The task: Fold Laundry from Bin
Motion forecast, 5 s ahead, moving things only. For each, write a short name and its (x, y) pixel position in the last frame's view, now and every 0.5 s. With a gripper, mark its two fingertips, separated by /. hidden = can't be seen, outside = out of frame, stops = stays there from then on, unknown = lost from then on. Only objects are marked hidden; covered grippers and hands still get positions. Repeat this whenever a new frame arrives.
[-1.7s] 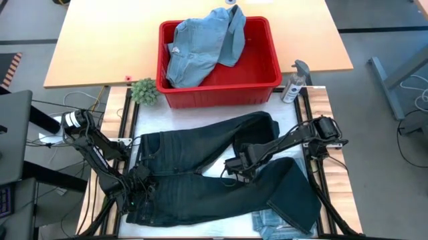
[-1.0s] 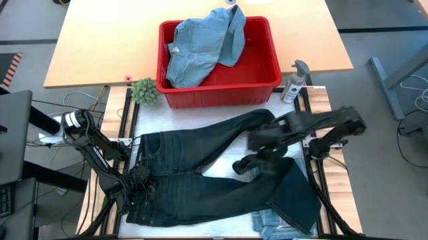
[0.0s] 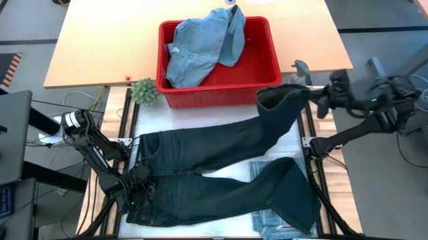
robot's right gripper: (299, 95)/(299, 95) (289, 97)/(291, 96) (291, 96)/(299, 93) (262, 116)/(268, 110) (241, 141)/(239, 132) (250, 133)/(247, 126) (257, 125)/(257, 125) (238, 120)/(235, 113) (243, 122)/(237, 113) (251, 123)/(247, 114) (253, 125)/(249, 119)

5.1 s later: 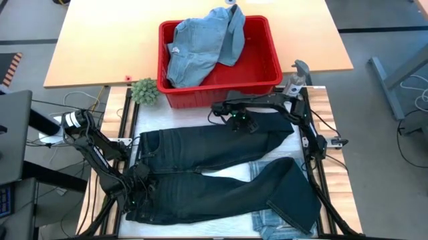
robot's left gripper: (155, 178)/(157, 180) (160, 177)/(162, 179) (168, 145)/(170, 148) (201, 125)/(203, 134) (235, 122)/(236, 132) (242, 118)/(243, 126) (253, 120)/(253, 120) (264, 122)/(264, 122) (267, 120)/(267, 120) (267, 114)/(267, 114) (282, 109)/(282, 109)
robot's right gripper: (252, 123)/(250, 120) (249, 117)/(248, 116) (256, 117)/(256, 116) (256, 119)/(256, 118) (256, 120)/(256, 120) (257, 119)/(257, 119) (261, 101)/(261, 100) (271, 93)/(274, 87) (278, 99)/(282, 93) (284, 106)/(287, 99) (297, 106)/(298, 98)

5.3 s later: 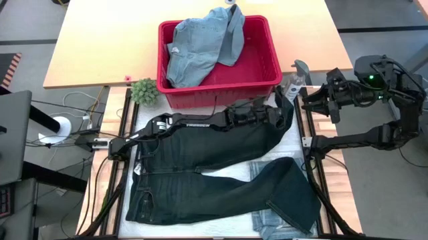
robot's left gripper: (287, 108)/(287, 108) (284, 107)/(285, 107) (283, 106)/(285, 106) (286, 116)/(288, 116) (287, 120)/(288, 121) (285, 123)/(286, 124) (264, 135)/(264, 135) (251, 139)/(251, 141) (250, 138)/(250, 140) (239, 147)/(239, 149) (236, 128)/(235, 129)
robot's right gripper: (298, 106)/(299, 100) (294, 104)/(300, 99) (280, 127)/(287, 124) (274, 134)/(283, 131) (281, 135)/(281, 135) (287, 135)/(287, 135) (287, 138)/(287, 138) (287, 146)/(287, 146) (260, 151)/(262, 148) (258, 152)/(261, 141) (259, 147)/(264, 137)

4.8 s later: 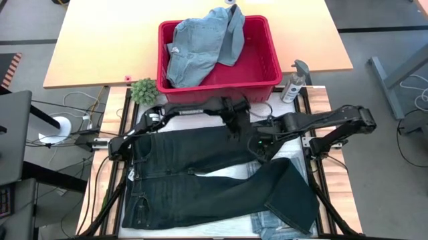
dark blue jeans: (218, 177) (218, 177) (218, 177) (218, 177) (218, 167) stops
robot's left gripper: (241, 133)/(241, 134) (210, 126)/(210, 126) (174, 139)/(174, 139) (168, 146)/(168, 146) (170, 134)/(170, 134) (169, 134)/(169, 134) (170, 134)/(170, 134) (171, 132)/(171, 132) (168, 133)/(168, 133) stops
robot's right gripper: (257, 147)/(261, 136) (267, 148)/(273, 137) (265, 147)/(272, 137) (254, 150)/(260, 140) (251, 142)/(257, 133) (249, 145)/(254, 136) (255, 142)/(259, 137) (260, 142)/(260, 142) (276, 174)/(276, 173) (282, 167)/(282, 167) (274, 131)/(274, 130)

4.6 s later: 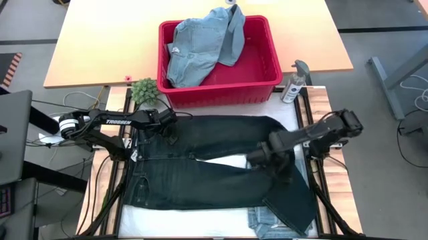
robot's right gripper: (279, 161)/(279, 161) (272, 134)/(273, 133) (282, 173)/(282, 173) (261, 175)/(267, 165) (281, 161)/(294, 159) (286, 156)/(299, 157) (284, 155)/(288, 155) (288, 145)/(289, 145) (292, 122)/(292, 122) (305, 109)/(306, 109) (304, 101)/(305, 101)

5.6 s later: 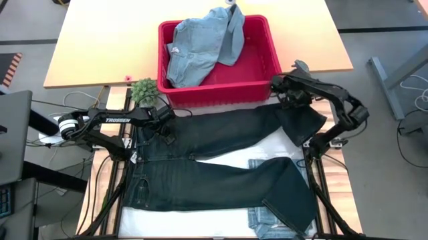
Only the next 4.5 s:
robot's right gripper: (307, 103)/(309, 103) (304, 102)/(308, 101) (287, 108)/(300, 105) (283, 140)/(294, 134) (287, 146)/(296, 143) (293, 141)/(293, 141) (288, 145)/(295, 139) (299, 148)/(301, 146) (295, 146)/(297, 145) (279, 130)/(284, 127)

